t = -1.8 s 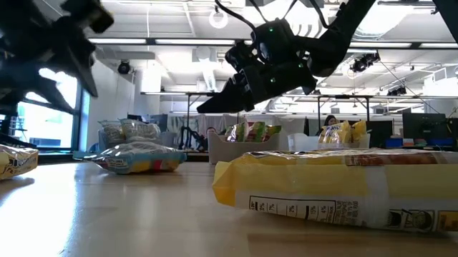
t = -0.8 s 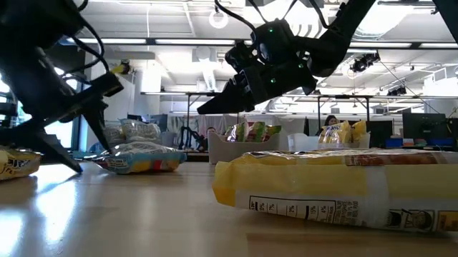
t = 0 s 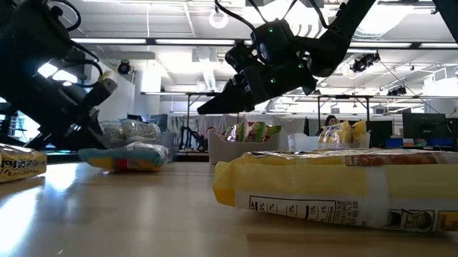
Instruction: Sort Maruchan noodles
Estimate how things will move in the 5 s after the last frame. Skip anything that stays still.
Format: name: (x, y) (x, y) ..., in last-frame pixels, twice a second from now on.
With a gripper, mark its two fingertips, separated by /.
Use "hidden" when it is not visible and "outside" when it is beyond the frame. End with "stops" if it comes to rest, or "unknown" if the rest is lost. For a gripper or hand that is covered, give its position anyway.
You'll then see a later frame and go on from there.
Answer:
blue and white noodle packet: (128, 157) (147, 140) (166, 103) (177, 81) (178, 75) (177, 73) (178, 76) (179, 80) (179, 83) (178, 88) (167, 88)
robot's left gripper: (111, 154)/(112, 153) (140, 116)/(140, 116) (167, 65)/(167, 65) (177, 57)/(177, 57) (184, 43)/(184, 43) (175, 45)/(176, 35) (170, 58)/(173, 39) (181, 67)/(182, 52) (185, 70)/(187, 51) (177, 79)/(176, 65) (158, 71)/(158, 71)
robot's right gripper: (199, 111)/(199, 111) (201, 112)/(202, 116) (204, 98)/(201, 111) (209, 73)/(198, 91) (201, 72)/(197, 79) (199, 75)/(198, 76) (199, 74)/(198, 75) (199, 75)/(198, 77) (199, 76)/(199, 77) (199, 76)/(198, 78) (196, 81)/(195, 85)

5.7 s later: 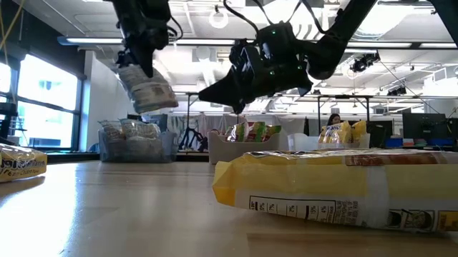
blue and white noodle packet: (147, 88) (148, 104) (150, 119) (152, 133) (154, 135) (156, 138) (157, 139) (157, 139) (157, 139) (159, 139) (164, 139)
blue and white noodle packet: (141, 138) (140, 138) (138, 138) (137, 138) (137, 138) (137, 138) (137, 138) (137, 139) (139, 139) (144, 139) (151, 138)
robot's left gripper: (149, 78)/(149, 78) (146, 109)/(146, 109) (153, 121)/(153, 121) (159, 122)/(159, 122) (165, 124)/(165, 124) (169, 128)/(169, 128) (162, 116)/(166, 116) (130, 115)/(135, 117) (129, 124)/(132, 125) (142, 122)/(142, 122) (158, 121)/(158, 120)

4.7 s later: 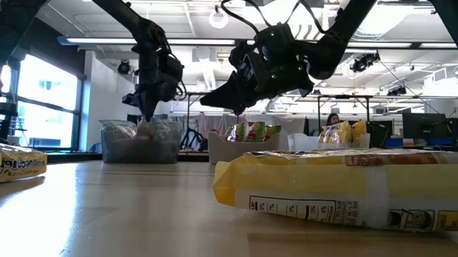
robot's left gripper: (147, 121)/(147, 121) (158, 121)/(159, 120) (135, 99)/(136, 98) (127, 129)/(127, 129) (144, 144)/(144, 144) (139, 143)/(139, 143) (139, 142)/(139, 142) (143, 130)/(143, 130) (152, 116)/(152, 116) (165, 90)/(165, 90) (165, 84)/(165, 84)
robot's right gripper: (202, 101)/(202, 101) (203, 103)/(203, 103) (203, 103)/(203, 103) (204, 106)/(204, 106) (204, 111)/(204, 111) (204, 111)/(204, 111) (205, 112)/(205, 112) (204, 111)/(204, 111) (204, 112)/(204, 112) (189, 98)/(189, 98) (200, 98)/(200, 98)

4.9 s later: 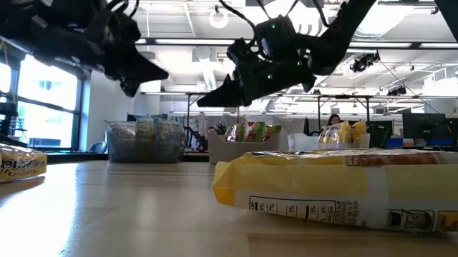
yellow creamy chicken noodle packet: (18, 163) (18, 163) (18, 163) (18, 163) (18, 163) (33, 163) (50, 161) (54, 161) (95, 152) (147, 142) (190, 132)
robot's left gripper: (169, 75)/(169, 75) (167, 110)/(167, 110) (169, 101)/(168, 101) (106, 124)/(99, 115) outside outside (143, 135)/(143, 134) (118, 137)/(110, 134) (104, 171)/(90, 171) (143, 150)/(143, 150) (218, 93)/(218, 93)
robot's right gripper: (198, 103)/(198, 103) (224, 60)/(224, 60) (191, 73)/(191, 73) (181, 104)/(181, 104) (186, 117)/(186, 117) (188, 121)/(188, 121) (197, 106)/(197, 106) (208, 111)/(208, 111) (211, 114)/(211, 114) (226, 128)/(226, 128) (231, 94)/(232, 97)

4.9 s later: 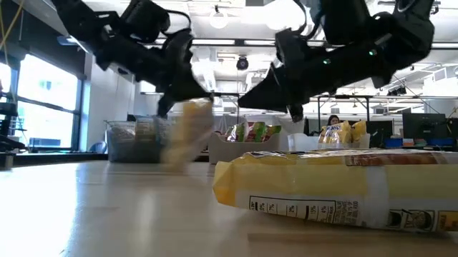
yellow creamy chicken noodle packet: (188, 134) (200, 124) (211, 113) (216, 104) (219, 95) (220, 87) (237, 74) (284, 81) (320, 116) (322, 131) (323, 139)
robot's left gripper: (211, 104)/(211, 104) (215, 89)/(215, 89) (220, 76)/(220, 76) (223, 73)/(223, 73) (225, 56)/(225, 56) (226, 52)/(226, 52) (201, 53)/(202, 52) (176, 76)/(176, 76) stops
robot's right gripper: (239, 102)/(239, 103) (213, 89)/(232, 101) (206, 91)/(227, 105) (212, 98)/(233, 109) (208, 86)/(229, 96) (216, 89)/(225, 92) (233, 71)/(238, 73) (285, 81)/(289, 83) (323, 115)/(328, 116) (326, 135)/(331, 136) (325, 140)/(334, 140)

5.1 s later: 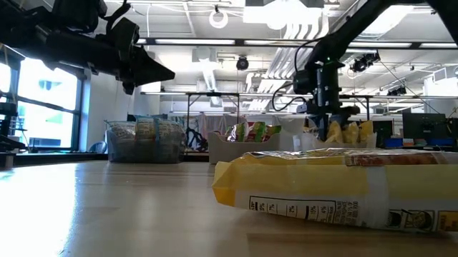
green noodle packet: hidden hidden hidden hidden hidden hidden hidden (267, 162) (261, 162) (253, 163) (253, 163)
robot's left gripper: (175, 76)/(175, 76) (175, 76)/(175, 76) (175, 76)/(175, 76) (176, 75)/(176, 75) (176, 74)/(176, 74) (186, 97)/(185, 96) (205, 112)/(204, 109) (211, 134)/(212, 135) (224, 125)/(224, 125) (218, 136)/(218, 136) (206, 150)/(205, 149)
robot's right gripper: (324, 140)/(334, 140) (325, 125)/(335, 124) (333, 126)/(341, 124) (326, 100)/(332, 98) (310, 101)/(311, 101) (297, 118)/(297, 118) (293, 153)/(293, 153) (278, 155)/(278, 155) (276, 156)/(276, 156) (276, 146)/(276, 146) (274, 144)/(274, 144)

